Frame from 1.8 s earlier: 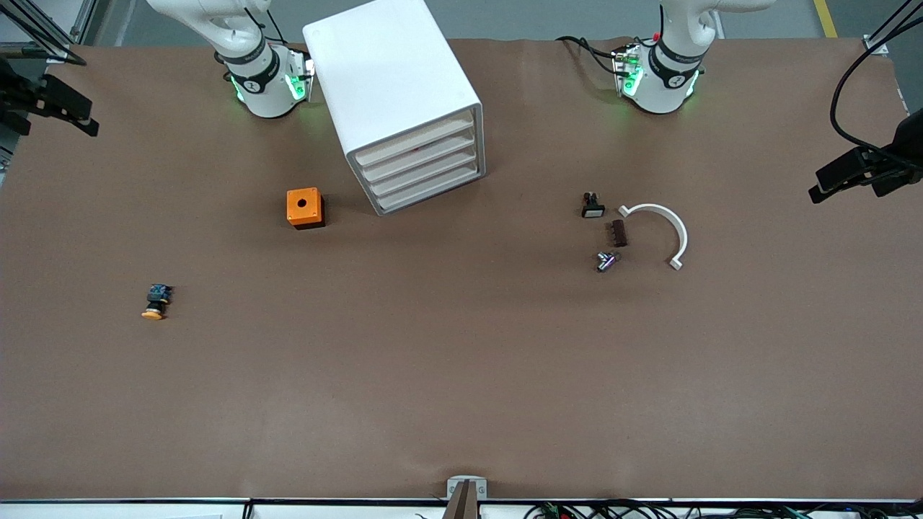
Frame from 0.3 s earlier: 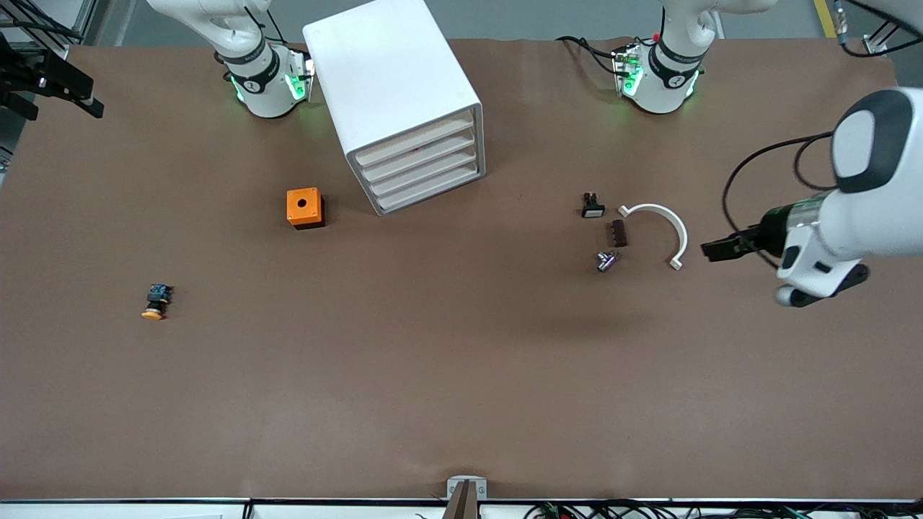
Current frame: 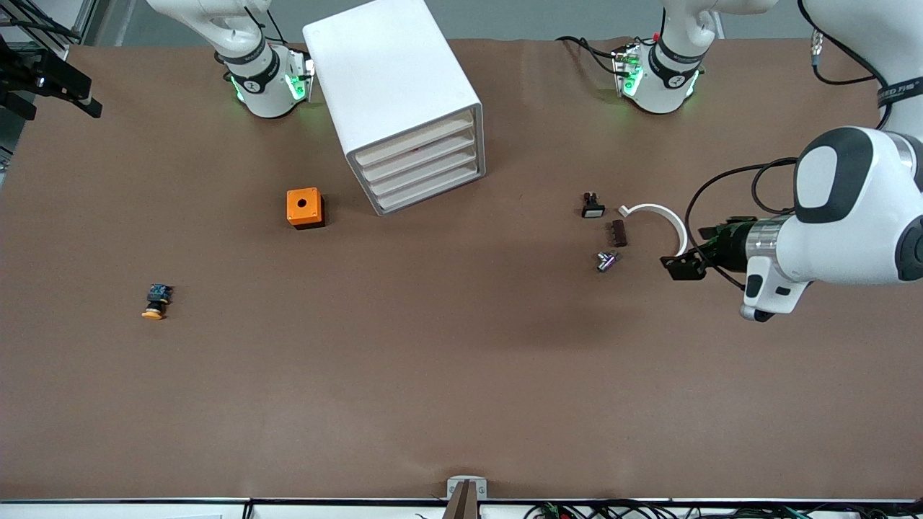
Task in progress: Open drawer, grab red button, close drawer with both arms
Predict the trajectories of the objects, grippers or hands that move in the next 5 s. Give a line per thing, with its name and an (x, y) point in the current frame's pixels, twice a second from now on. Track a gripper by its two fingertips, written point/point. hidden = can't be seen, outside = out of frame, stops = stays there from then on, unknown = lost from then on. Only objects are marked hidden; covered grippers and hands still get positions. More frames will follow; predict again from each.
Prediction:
robot's left gripper: (664, 261)/(699, 234) (589, 259)/(610, 217) (530, 250)/(536, 212) (498, 217)/(502, 186) (479, 186)/(481, 158) (467, 174)/(468, 153) (457, 161)/(458, 148) (455, 157)/(455, 144) (450, 147)/(451, 134) (450, 139)/(450, 135) (451, 138)/(451, 136)
robot's right gripper: (38, 115)/(99, 113) (31, 114)/(93, 112) (34, 114)/(96, 112) (35, 113)/(96, 111) (33, 110)/(94, 109) (72, 159)/(126, 158) (74, 195)/(124, 198) (90, 192)/(140, 202) (139, 182)/(186, 205) (186, 173)/(231, 200) (225, 170)/(268, 199)

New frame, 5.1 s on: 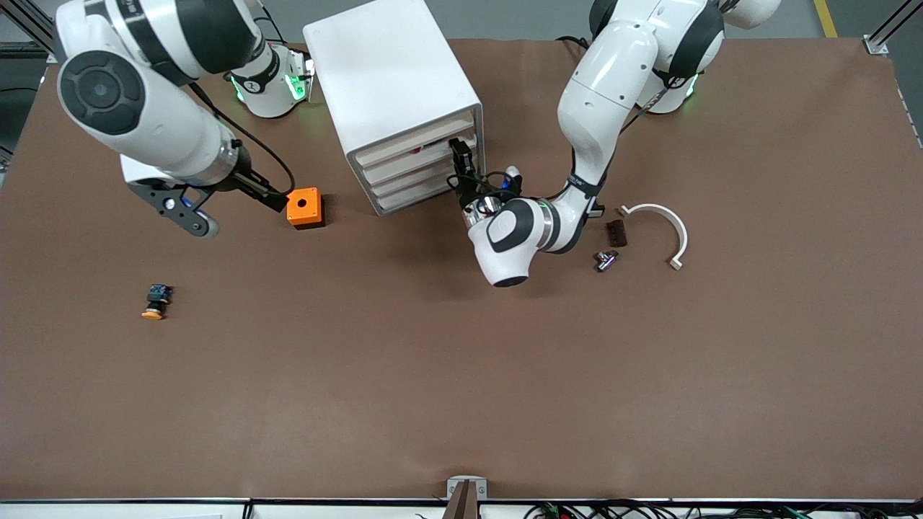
white drawer: (395, 101) (407, 127) (417, 144) (421, 150) stops
red push button: (428, 138) (438, 157) (450, 176) (454, 182) (453, 188) (453, 189) (453, 189) (453, 189) (453, 189) hidden hidden
robot's left gripper: (452, 141)/(452, 138) (464, 161)/(464, 158) (475, 179)/(475, 176) (480, 186)/(480, 183) (481, 193)/(481, 184) (485, 211)/(489, 186) (506, 242)/(523, 207) (531, 277)/(557, 243) (523, 314)/(553, 284) (518, 321)/(550, 293) (515, 321)/(548, 294)
robot's right gripper: (237, 170)/(279, 200) (270, 171)/(312, 199) (326, 159)/(366, 188) (366, 150)/(403, 180) (401, 147)/(436, 176) (425, 154)/(458, 183) (434, 159)/(466, 188) (439, 162)/(470, 189) (439, 166)/(470, 193) (442, 170)/(471, 198) (444, 173)/(471, 198)

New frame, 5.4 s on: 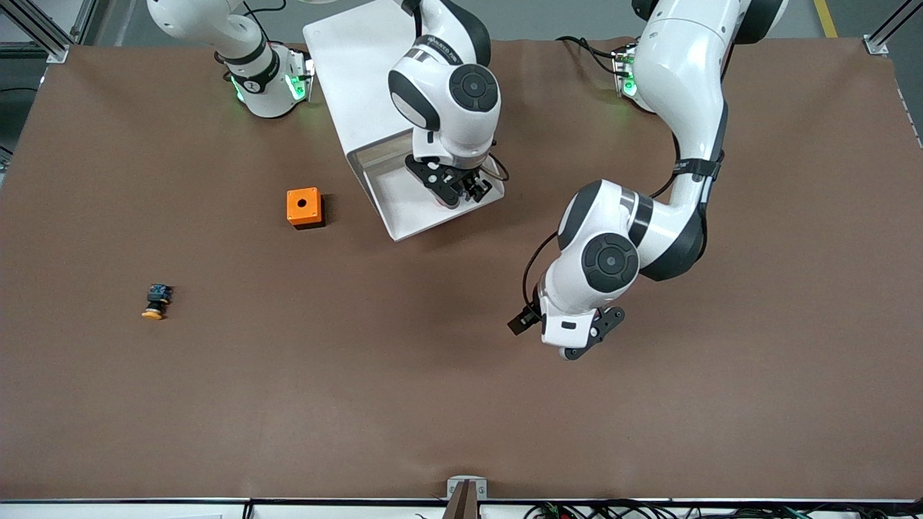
white drawer: (421, 157) (421, 157) (421, 157) (421, 157) (421, 157) (421, 157) (418, 151) (412, 138) (405, 124) (400, 111) (394, 98)
red push button: hidden hidden hidden hidden hidden (242, 294) (205, 304) (203, 301) (200, 298) (197, 300) (193, 301)
robot's left gripper: (519, 323)/(552, 296) (514, 326)/(548, 301) (510, 328)/(543, 303) (508, 328)/(541, 304) (472, 301)/(507, 281) (442, 265)/(480, 249) (419, 239)/(456, 226) (403, 221)/(439, 207) (389, 207)/(423, 190) (382, 196)/(414, 177) (379, 193)/(411, 173)
robot's right gripper: (446, 176)/(468, 196) (452, 180)/(467, 195) (455, 182)/(467, 195) (414, 192)/(430, 204) (315, 253)/(334, 262) (229, 286)/(248, 291) (179, 298)/(197, 301) (181, 297)/(198, 300) (192, 292)/(208, 294) (186, 293)/(202, 296) (184, 295)/(199, 298)

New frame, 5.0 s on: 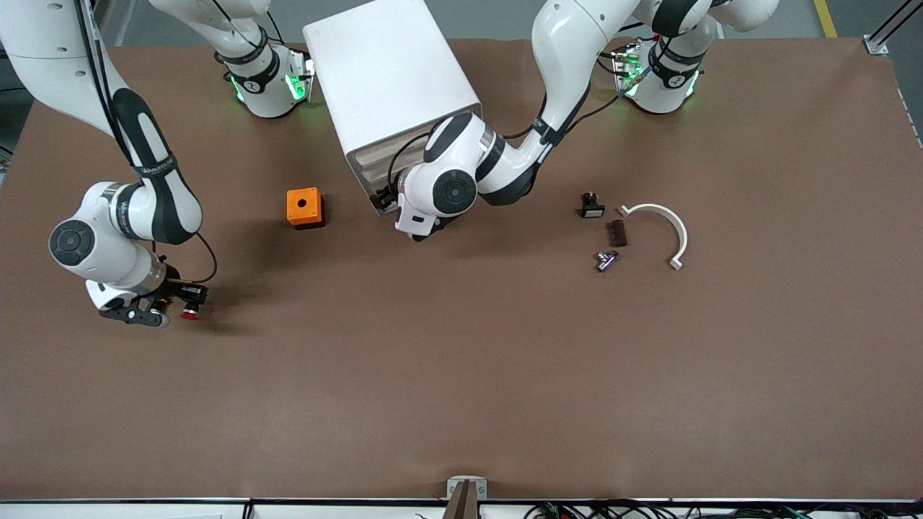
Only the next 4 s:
robot's left gripper: (379, 193)/(411, 173) (383, 200)/(415, 180) (438, 277)/(470, 252) (592, 276)/(634, 257) (762, 218)/(812, 215) (782, 199)/(835, 199) (804, 197)/(863, 197) (801, 188)/(859, 186) (800, 187)/(858, 185)
robot's right gripper: (184, 295)/(199, 298) (182, 295)/(197, 298) (181, 294)/(196, 297) (169, 292)/(205, 299) (138, 274)/(180, 278) (83, 231)/(134, 235) (63, 211)/(119, 213) (56, 211)/(112, 214) outside/(52, 190)

